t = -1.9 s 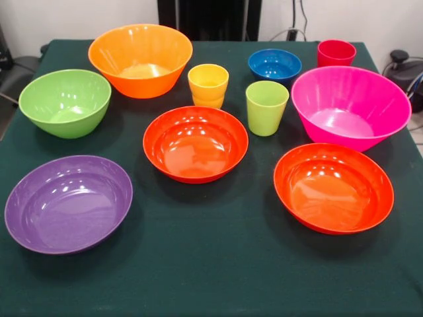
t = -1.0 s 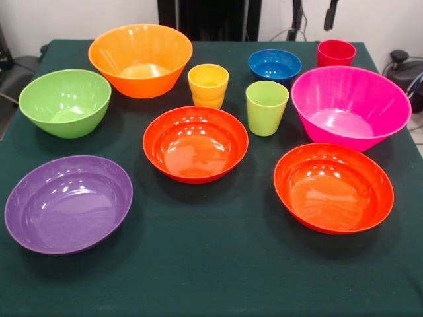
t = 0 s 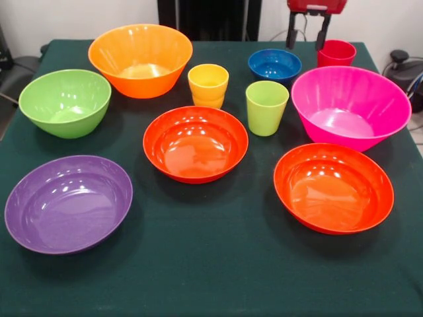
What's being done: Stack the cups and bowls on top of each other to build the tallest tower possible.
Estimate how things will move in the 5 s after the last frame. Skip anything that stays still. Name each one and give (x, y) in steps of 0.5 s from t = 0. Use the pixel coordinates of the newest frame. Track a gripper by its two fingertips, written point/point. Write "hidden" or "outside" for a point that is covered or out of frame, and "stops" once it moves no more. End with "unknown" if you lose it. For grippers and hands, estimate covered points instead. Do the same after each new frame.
gripper: (319, 48)/(298, 47) (335, 36)/(313, 32) (332, 33)/(310, 28) (330, 34)/(308, 29) (320, 37)/(297, 31) (295, 47)/(271, 39) (285, 65)/(260, 56) (280, 78)/(255, 69) (283, 85)/(257, 76) (285, 84)/(260, 74) (304, 60)/(278, 51)

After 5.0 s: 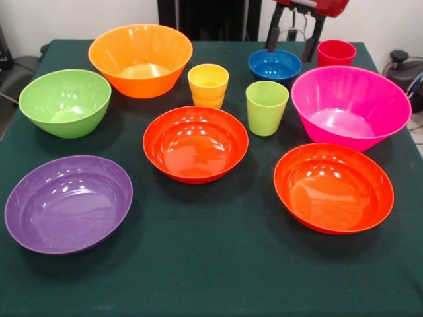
gripper: (304, 60)/(278, 51) (306, 52)/(280, 44) (299, 58)/(273, 50) (299, 58)/(274, 50) (308, 58)/(283, 50) (299, 65)/(276, 57) (291, 72)/(269, 64) (291, 75)/(271, 66) (302, 72)/(281, 64) (309, 70)/(288, 62) (308, 64)/(288, 55)

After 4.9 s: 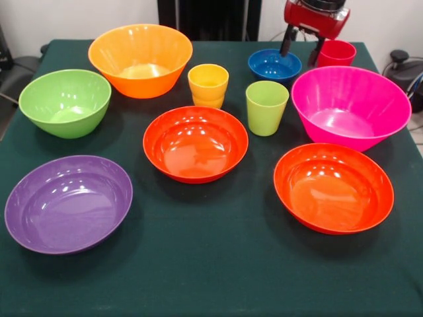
small blue bowl: (275, 68) (275, 68) (275, 68) (277, 68) (279, 67) (272, 65) (257, 54) (258, 50) (268, 29) (272, 10) (269, 12)
gripper: (309, 64)/(289, 56) (309, 59)/(290, 51) (312, 61)/(294, 54) (311, 67)/(294, 59) (311, 66)/(294, 58) (294, 62)/(283, 57) (282, 55)/(282, 55) (285, 52)/(285, 52) (297, 27)/(297, 27) (303, 3)/(303, 3) (303, 11)/(303, 11)

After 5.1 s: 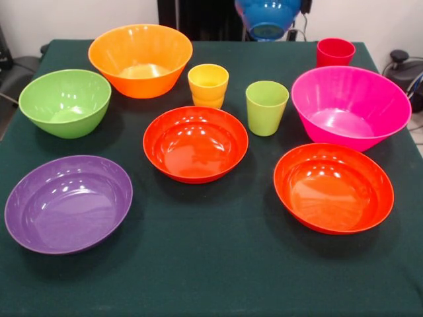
small blue bowl: (268, 14) (254, 38) (245, 55) (237, 77) (214, 124) (204, 151) (230, 114) (248, 83) (269, 57) (293, 31) (288, 29)
gripper: (303, 13)/(303, 13) (292, 40)/(292, 40) (282, 59)/(282, 59) (276, 82)/(276, 82) (251, 130)/(251, 130) (246, 153)/(246, 153) (271, 114)/(271, 114) (287, 77)/(287, 77) (308, 49)/(308, 49) (338, 16)/(338, 16) (325, 18)/(325, 18)

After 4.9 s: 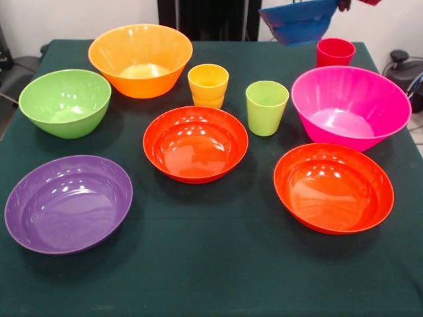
small blue bowl: (299, 20) (243, 61) (220, 116) (205, 160) (190, 180) (175, 191) (175, 200) (174, 211) (175, 216) (173, 241) (167, 265)
shallow red-orange bowl: (196, 145) (196, 145) (196, 145) (196, 145) (198, 145) (200, 147) (195, 148) (202, 139) stops
gripper: (340, 8)/(340, 8) (283, 63)/(283, 63) (254, 127)/(254, 127) (247, 164)/(247, 164) (226, 179)/(226, 179) (212, 190)/(212, 190) (212, 201)/(212, 201) (213, 211)/(213, 211) (215, 215)/(215, 215) (217, 214)/(217, 214) (232, 221)/(205, 207)

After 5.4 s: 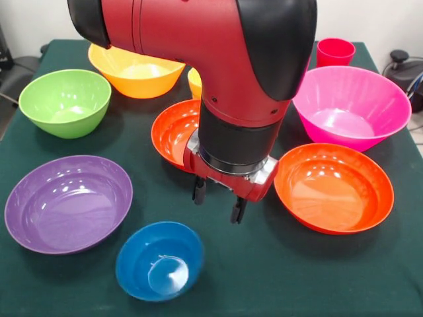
gripper: (232, 220)/(205, 205) (231, 214)/(204, 199) (232, 188)/(204, 174) (231, 165)/(204, 150) (216, 148)/(189, 133) (204, 138)/(179, 123) (201, 130)/(176, 116) (190, 123)/(166, 111) (166, 108)/(144, 96) (157, 105)/(134, 93) (155, 108)/(133, 97)

